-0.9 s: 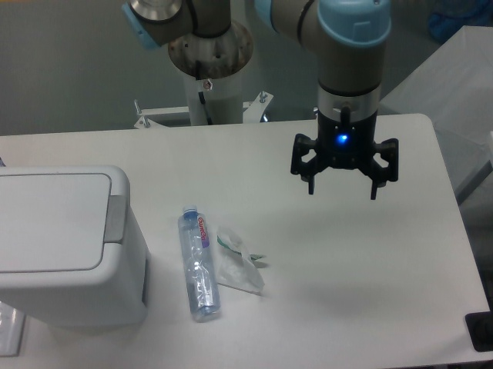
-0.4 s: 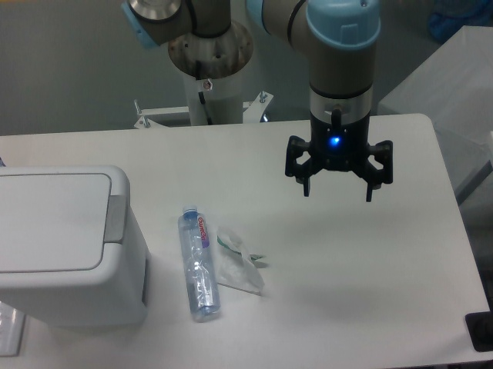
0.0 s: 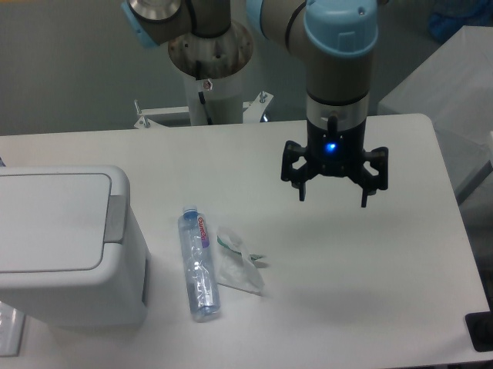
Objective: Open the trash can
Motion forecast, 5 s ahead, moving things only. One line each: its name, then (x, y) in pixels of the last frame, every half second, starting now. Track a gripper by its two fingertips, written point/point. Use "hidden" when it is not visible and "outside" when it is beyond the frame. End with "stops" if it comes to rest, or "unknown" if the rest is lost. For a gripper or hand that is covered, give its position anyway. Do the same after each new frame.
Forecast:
gripper: (364, 203)/(307, 198) (310, 217)/(254, 214) (248, 223)/(190, 225) (200, 219)/(138, 215) (189, 223)/(128, 218) (182, 229)/(122, 224) (182, 230)/(123, 225) (183, 230)/(124, 225) (183, 230)/(124, 225) (183, 231)/(125, 226) (225, 231)/(157, 227)

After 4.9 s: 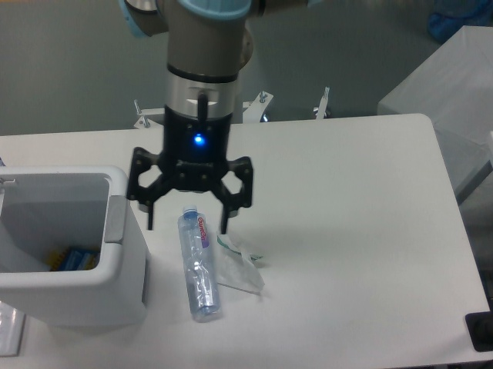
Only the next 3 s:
gripper: (221, 231)/(153, 226) (272, 219)/(212, 222) (305, 182)/(249, 180) (362, 169)/(314, 157) (388, 162)/(342, 146) (391, 170)/(347, 152) (390, 168)/(347, 148)

